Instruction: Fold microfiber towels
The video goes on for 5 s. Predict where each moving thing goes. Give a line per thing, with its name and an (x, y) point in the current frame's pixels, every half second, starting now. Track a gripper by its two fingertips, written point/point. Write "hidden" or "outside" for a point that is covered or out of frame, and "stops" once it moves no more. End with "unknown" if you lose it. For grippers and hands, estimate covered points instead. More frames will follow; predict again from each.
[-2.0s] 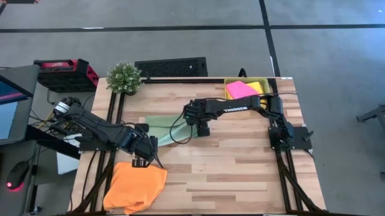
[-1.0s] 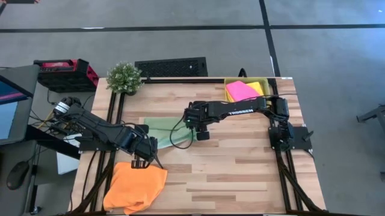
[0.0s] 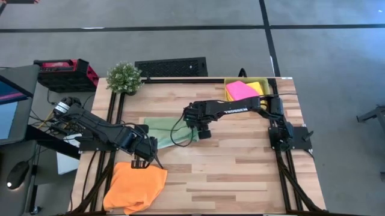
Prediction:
green microfiber towel: (169, 131) (169, 131) (172, 120) (176, 106) (179, 89) (183, 104) (182, 116) (181, 122) (182, 118) (182, 114) (183, 113)
robot's left gripper: (146, 149)/(146, 149) (146, 148)/(146, 148) (149, 119)/(149, 119) (149, 95)/(149, 95) (144, 79)/(144, 79) (148, 104)/(148, 104) (148, 134)/(148, 134) (147, 147)/(147, 147) (148, 125)/(148, 125) (148, 114)/(148, 114) (149, 109)/(149, 109)
robot's right gripper: (200, 125)/(199, 119) (200, 122)/(200, 121) (206, 105)/(206, 105) (218, 78)/(218, 77) (222, 69)/(222, 69) (221, 98)/(222, 98) (217, 129)/(217, 129) (213, 142)/(213, 141) (212, 115)/(212, 115) (212, 105)/(212, 104) (213, 101)/(213, 100)

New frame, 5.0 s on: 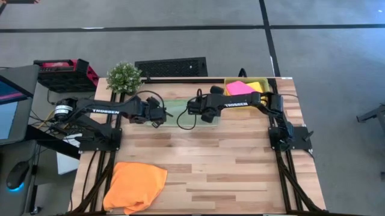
green microfiber towel: (183, 113) (183, 113) (183, 113) (183, 113) (183, 113) (183, 113) (183, 113) (190, 113) (197, 113) (201, 113) (202, 114)
robot's left gripper: (149, 109)/(149, 109) (144, 103)/(148, 106) (147, 120)/(148, 126) (150, 119)/(150, 125) (153, 119)/(154, 124) (151, 120)/(151, 126) (150, 118)/(150, 119) (167, 114)/(167, 114) (186, 111)/(186, 111) (203, 108)/(203, 108) (209, 111)/(209, 111)
robot's right gripper: (213, 101)/(213, 100) (214, 99)/(216, 94) (213, 109)/(215, 102) (211, 116)/(212, 108) (211, 117)/(212, 109) (211, 120)/(212, 112) (214, 120)/(215, 112) (217, 112)/(219, 104) (218, 112)/(222, 103) (225, 113)/(229, 106) (228, 113)/(232, 105)

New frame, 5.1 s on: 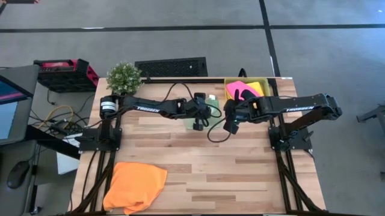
green microfiber towel: (202, 114) (201, 114) (201, 115) (201, 115) (200, 114) (199, 113) (198, 112) (207, 106) (224, 97) (235, 93) (240, 93)
robot's left gripper: (209, 111)/(209, 111) (209, 110)/(209, 115) (207, 114)/(207, 119) (189, 123)/(188, 128) (185, 120)/(185, 125) stops
robot's right gripper: (228, 113)/(231, 106) (228, 113)/(231, 106) (228, 114)/(231, 106) (216, 132)/(215, 125) (218, 128)/(217, 122) (218, 127)/(218, 121) (214, 120)/(214, 119) (226, 100)/(225, 99) (244, 89)/(244, 89) (259, 85)/(259, 85) (255, 91)/(256, 89)

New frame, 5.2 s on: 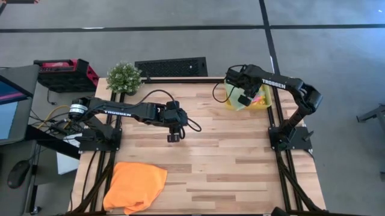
orange microfiber towel: (134, 187) (134, 187) (134, 187) (134, 187) (142, 174) (150, 162) (153, 157) (156, 151) (159, 147) stops
robot's left gripper: (182, 121)/(182, 126) (171, 123)/(172, 128) (145, 149)/(148, 154) (138, 170)/(140, 174) (143, 167)/(145, 172) (163, 139)/(164, 144) (170, 121)/(171, 125) (146, 134)/(149, 138) (125, 150)/(129, 153) (122, 156)/(126, 159) (126, 154)/(130, 157)
robot's right gripper: (254, 92)/(257, 88) (252, 95)/(256, 87) (231, 105)/(235, 97) (212, 134)/(212, 124) (206, 140)/(207, 130) (206, 140)/(206, 129) (206, 140)/(206, 129) (204, 139)/(205, 129) stops

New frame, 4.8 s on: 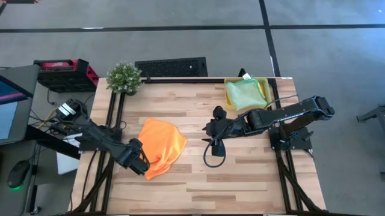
robot's left gripper: (126, 154)/(130, 158) (125, 153)/(128, 156) (124, 156)/(128, 159) (131, 160)/(134, 164) (127, 157)/(130, 160) (130, 161)/(132, 165) (134, 166)/(136, 169) (142, 166)/(142, 166) (147, 163)/(147, 163) (149, 161)/(149, 161) (149, 161)/(149, 161)
robot's right gripper: (203, 139)/(203, 129) (203, 139)/(203, 129) (203, 139)/(203, 129) (203, 139)/(203, 129) (203, 139)/(203, 129) (202, 139)/(203, 129) (202, 139)/(203, 129) (199, 149)/(198, 139) (180, 175)/(176, 166) (168, 178)/(163, 170) (168, 181)/(163, 173)

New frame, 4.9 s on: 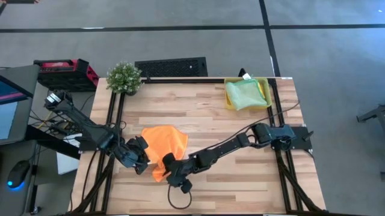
orange microfiber towel: (163, 150) (163, 150) (164, 151) (164, 152) (173, 148) (176, 124) (179, 124) (183, 145) (183, 143) (182, 141) (182, 139)
robot's left gripper: (149, 161)/(149, 161) (149, 161)/(150, 161) (149, 162)/(149, 162) (145, 167)/(145, 167) (147, 158)/(147, 158) (150, 123)/(150, 124) (153, 131)/(153, 131) (148, 156)/(148, 156) (152, 149)/(152, 149) (151, 137)/(151, 137) (150, 131)/(153, 134)
robot's right gripper: (168, 182)/(163, 174) (169, 182)/(164, 175) (167, 177)/(167, 177) (178, 174)/(178, 173) (195, 140)/(195, 140) (201, 107)/(202, 107) (206, 121)/(206, 120) (211, 150)/(211, 150) (211, 139)/(211, 139) (210, 130)/(210, 130) (208, 131)/(208, 131)

